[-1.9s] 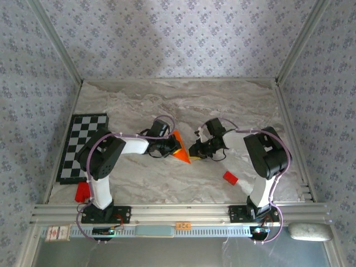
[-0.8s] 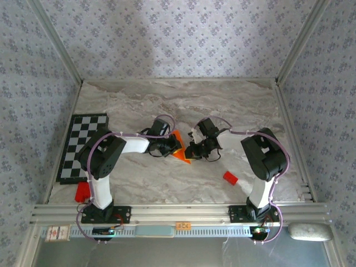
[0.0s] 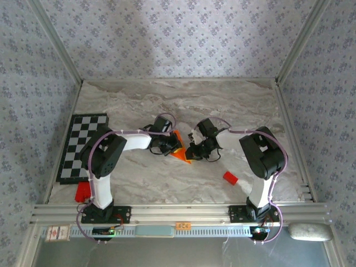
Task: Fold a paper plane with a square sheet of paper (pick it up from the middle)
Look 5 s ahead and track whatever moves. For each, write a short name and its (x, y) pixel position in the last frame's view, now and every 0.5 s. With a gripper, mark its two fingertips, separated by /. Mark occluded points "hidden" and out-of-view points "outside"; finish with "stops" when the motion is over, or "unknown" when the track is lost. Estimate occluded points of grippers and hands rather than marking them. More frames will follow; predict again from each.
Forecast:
robot's left gripper: (180, 149)/(181, 149) (181, 150)/(181, 149) (181, 150)/(181, 150) (180, 151)/(180, 151) (180, 151)/(180, 151) (181, 150)/(181, 150) (181, 149)/(182, 149) (176, 141)/(177, 141) (175, 141)/(176, 141) (174, 141)/(175, 140) (161, 132)/(162, 132)
robot's right gripper: (186, 159)/(187, 159) (185, 157)/(187, 157) (187, 158)/(188, 158) (188, 159)/(189, 159) (195, 166)/(196, 166) (187, 155)/(187, 155) stops

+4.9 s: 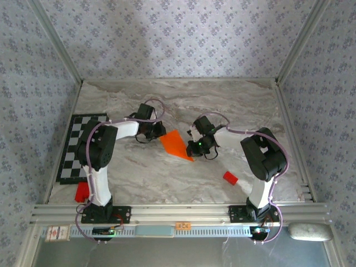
robot's left gripper: (164, 134)/(165, 134) (157, 121)/(158, 120) (172, 140)/(172, 140) (172, 139)/(172, 139) (171, 139)/(171, 139) (171, 139)/(171, 139) (171, 140)/(171, 140) (170, 136)/(172, 135) (145, 134)/(156, 124) (137, 141)/(150, 130) (138, 140)/(151, 130)
robot's right gripper: (189, 156)/(189, 156) (189, 156)/(189, 156) (189, 155)/(190, 155) (190, 156)/(190, 156) (182, 147)/(182, 147) (181, 149)/(181, 150) (190, 158)/(190, 158) (194, 154)/(196, 154) (183, 137)/(187, 138) (175, 140)/(179, 140) (176, 141)/(180, 141)

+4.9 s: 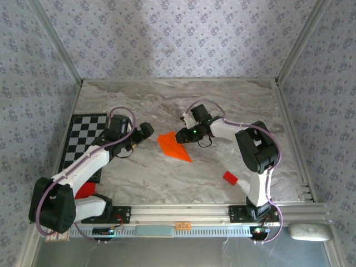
orange folded paper: (172, 146) (172, 146) (170, 130) (166, 116) (164, 113) (162, 111) (158, 109) (155, 106) (151, 119) (154, 123) (158, 124)
robot's left gripper: (137, 140)/(151, 130) (140, 139)/(153, 129) (154, 132)/(163, 126) (163, 123)/(167, 121) (168, 122)/(171, 121) (170, 120)/(171, 120) (169, 123)/(169, 123) (161, 118)/(161, 118) (154, 129)/(154, 129) (155, 133)/(157, 134) (158, 133)/(161, 134)
robot's right gripper: (176, 141)/(181, 140) (177, 142)/(177, 142) (176, 120)/(176, 120) (174, 112)/(174, 112) (172, 110)/(172, 110) (172, 109)/(172, 110) (182, 108)/(184, 111) (197, 112)/(206, 114) (207, 117)/(220, 118) (209, 118)/(222, 120) (207, 121)/(219, 123)

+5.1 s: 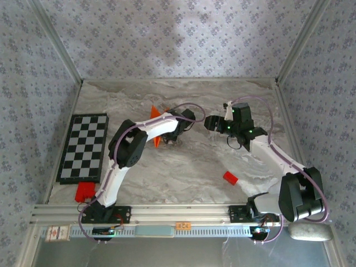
orange folded paper: (159, 124) (160, 125) (161, 125) (162, 126) (167, 127) (178, 128) (184, 136) stops
robot's left gripper: (159, 134)/(162, 134) (161, 135)/(166, 136) (151, 130)/(160, 130) (153, 128)/(159, 127) (163, 127)/(163, 127) (172, 127)/(172, 127) (179, 134)/(179, 135) (179, 138)/(188, 141) (174, 137)/(180, 137) (177, 141)/(178, 141) (174, 141)/(174, 141)
robot's right gripper: (206, 121)/(219, 124) (207, 121)/(219, 124) (207, 121)/(219, 124) (207, 121)/(219, 124) (207, 121)/(219, 124) (218, 121)/(229, 126) (223, 121)/(234, 129) (224, 121)/(234, 129) (220, 125)/(230, 132) (211, 126)/(221, 133) (198, 134)/(207, 140)

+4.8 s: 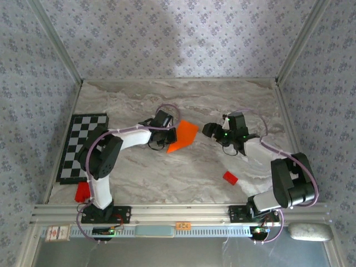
orange folded paper: (183, 136) (183, 136) (183, 137) (182, 137) (182, 137) (182, 136) (186, 135) (189, 135) (192, 136) stops
robot's left gripper: (174, 140)/(175, 140) (172, 140)/(172, 140) (173, 141)/(173, 141) (174, 143)/(174, 143) (174, 143)/(174, 143) (174, 143)/(174, 143) (172, 143)/(173, 143) (169, 139)/(181, 138) (176, 141)/(189, 150) (185, 144)/(191, 152) (187, 147)/(191, 153)
robot's right gripper: (204, 130)/(214, 136) (191, 138)/(198, 143) (186, 140)/(192, 145) (186, 140)/(192, 146) (184, 139)/(190, 144) (185, 136)/(188, 139) (187, 136)/(187, 136) (194, 135)/(194, 135) (198, 140)/(199, 140) stops

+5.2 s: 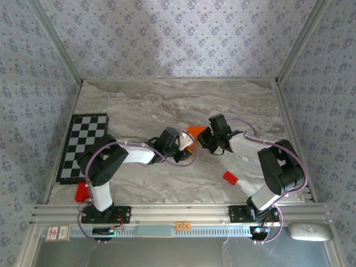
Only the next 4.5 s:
robot's left gripper: (187, 147)/(191, 152) (187, 148)/(190, 151) (188, 148)/(189, 150) (186, 150)/(188, 152) (186, 150)/(187, 151) (186, 148)/(187, 149) (187, 148)/(188, 150) (185, 149)/(187, 152) (182, 151)/(184, 153) (181, 152)/(182, 153)
robot's right gripper: (198, 141)/(198, 141) (196, 141)/(198, 144) (196, 138)/(202, 146) (197, 137)/(203, 146) (193, 139)/(201, 148) (193, 143)/(198, 148) (193, 143)/(198, 149) (195, 145)/(196, 146) (195, 144)/(195, 144) (192, 138)/(199, 146)

